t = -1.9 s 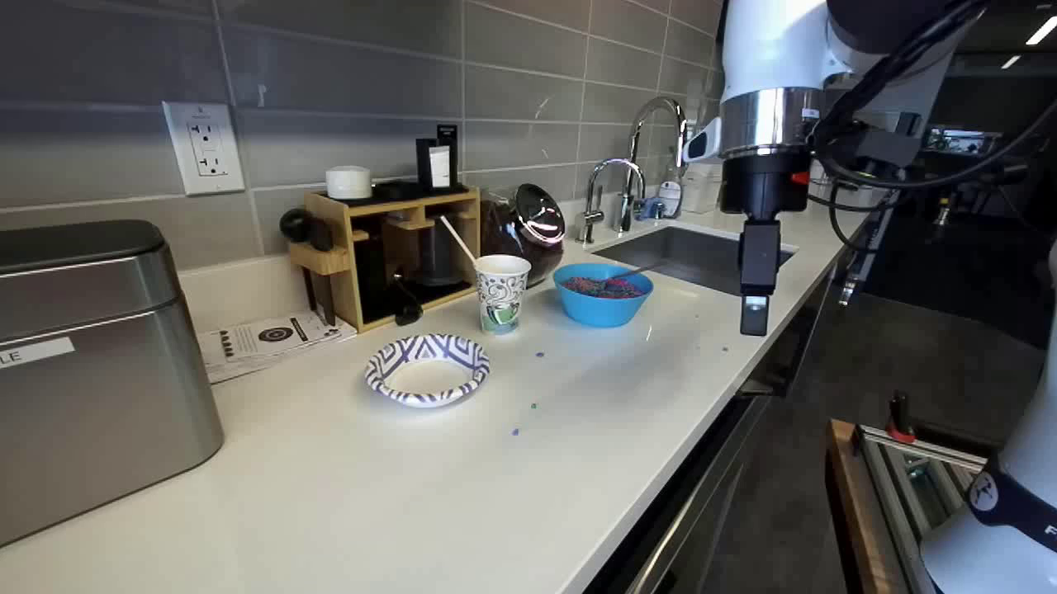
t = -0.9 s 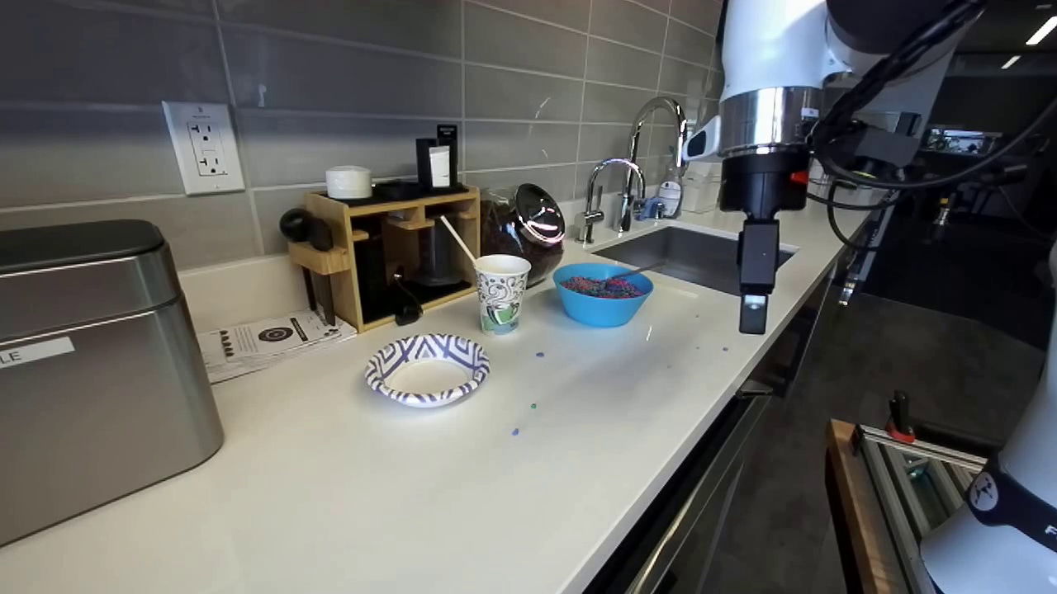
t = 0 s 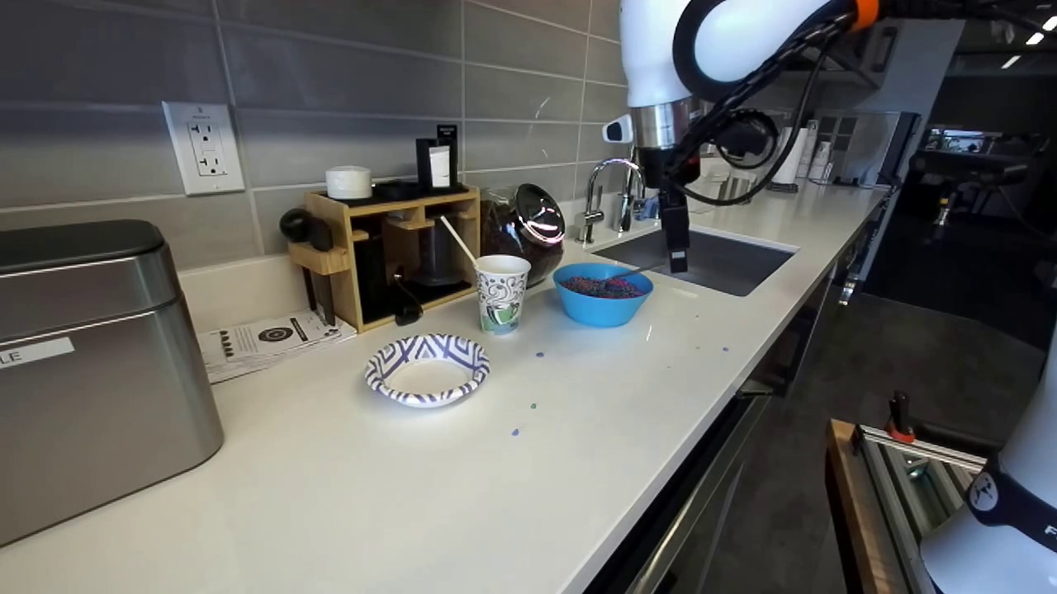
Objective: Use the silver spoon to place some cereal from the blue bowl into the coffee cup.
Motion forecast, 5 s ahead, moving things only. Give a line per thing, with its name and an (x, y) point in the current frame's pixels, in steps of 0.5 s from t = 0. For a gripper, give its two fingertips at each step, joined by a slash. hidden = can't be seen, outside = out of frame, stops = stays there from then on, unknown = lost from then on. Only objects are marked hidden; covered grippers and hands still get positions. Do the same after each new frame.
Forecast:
gripper: (674, 243)/(680, 270) (660, 241)/(662, 267) (645, 241)/(653, 266) (625, 249)/(635, 273) (618, 257)/(626, 276) (619, 268)/(625, 282) (618, 275)/(623, 285) stops

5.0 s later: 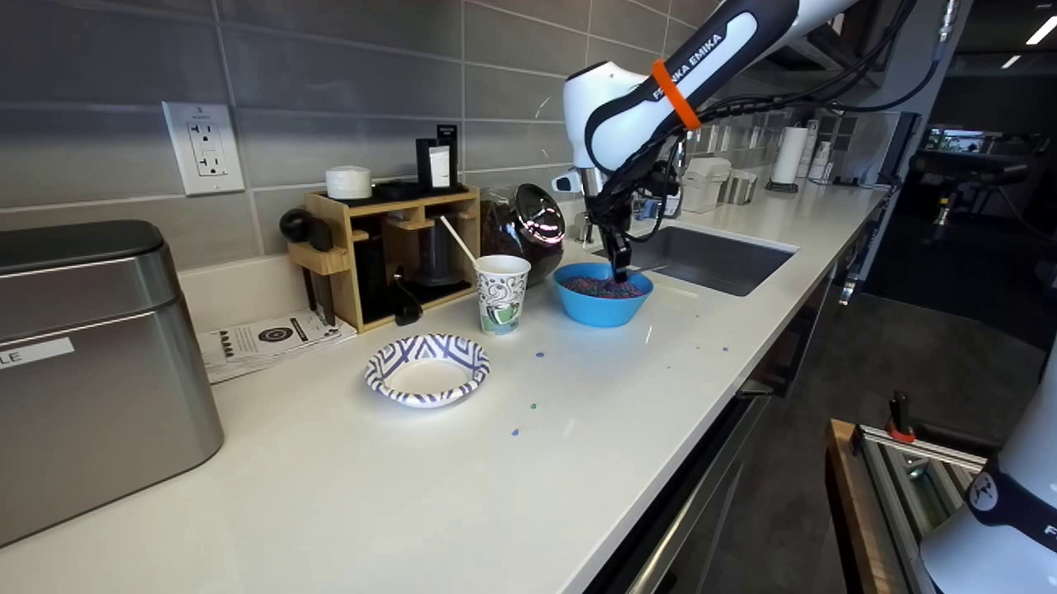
silver spoon: (626, 277) (626, 275) (626, 271) (625, 258) (624, 246) (618, 240) (608, 236) (593, 236) (573, 240) (557, 244) (550, 242)
spoonful of colorful cereal: (590, 287) (591, 285) (591, 279) (590, 264) (590, 249) (584, 244) (575, 242) (559, 242) (537, 245) (519, 248) (512, 246)
gripper: (620, 278)/(621, 279) (624, 278)/(625, 279) (627, 272)/(628, 274) (630, 262)/(631, 263) (628, 246)/(630, 248) (622, 238)/(623, 239) (613, 240)/(615, 241) (597, 236)/(598, 237) (578, 242)/(579, 243) (556, 248)/(556, 250) (550, 249)/(550, 250)

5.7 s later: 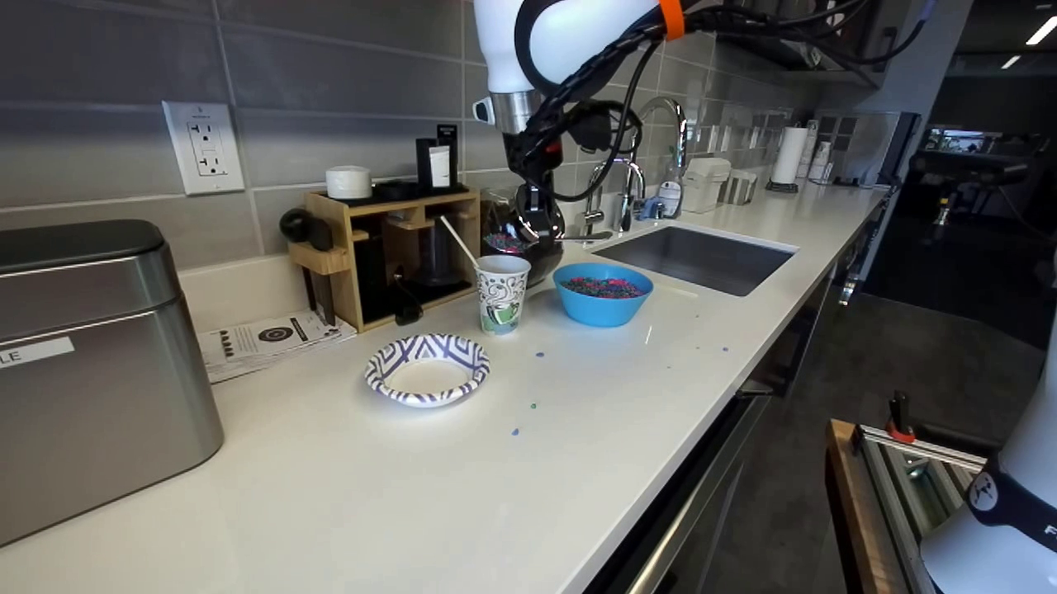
gripper: (549, 243)/(548, 245) (549, 242)/(549, 244) (550, 241)/(550, 243) (551, 240)/(551, 243) (547, 238)/(547, 241) (547, 234)/(547, 237) (548, 233)/(548, 235) (545, 231)/(544, 234) (542, 226)/(541, 229) (540, 224)/(540, 227) (536, 216)/(535, 219)

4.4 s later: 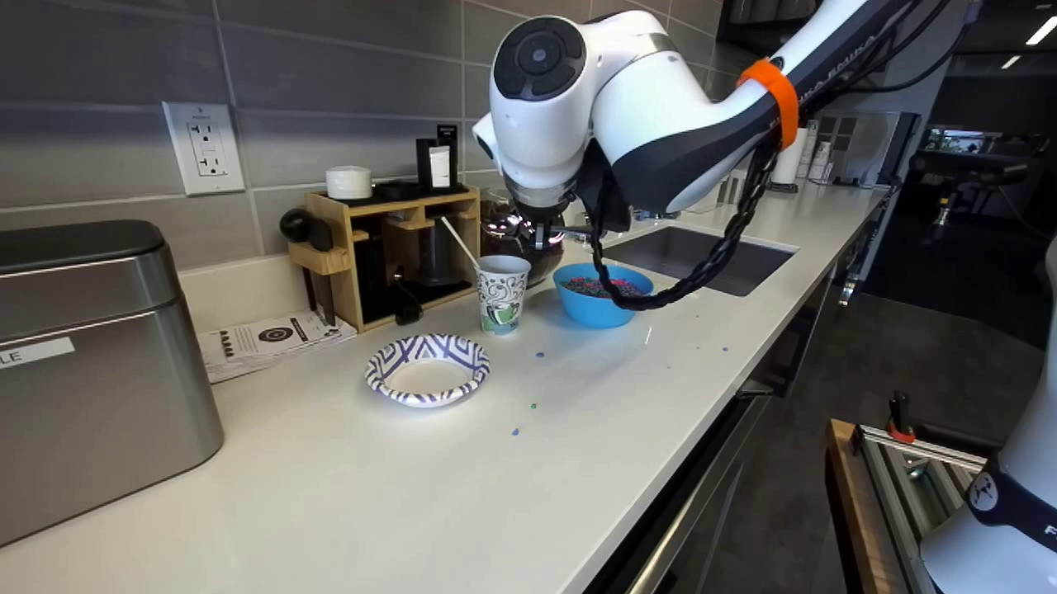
silver spoon: (542, 229) (538, 219) (557, 217) (606, 205) (637, 227) (638, 253) (633, 269) (629, 271) (625, 274) (624, 280) (625, 285)
gripper: (541, 226)/(541, 229) (535, 215)/(534, 218) (553, 215)/(553, 218) (614, 201)/(614, 204) (649, 222)/(650, 225) (648, 248)/(649, 250) (640, 262)/(641, 264) (632, 270)/(633, 272) (627, 278)/(627, 280) (622, 285)/(622, 287) (618, 287)/(620, 294)

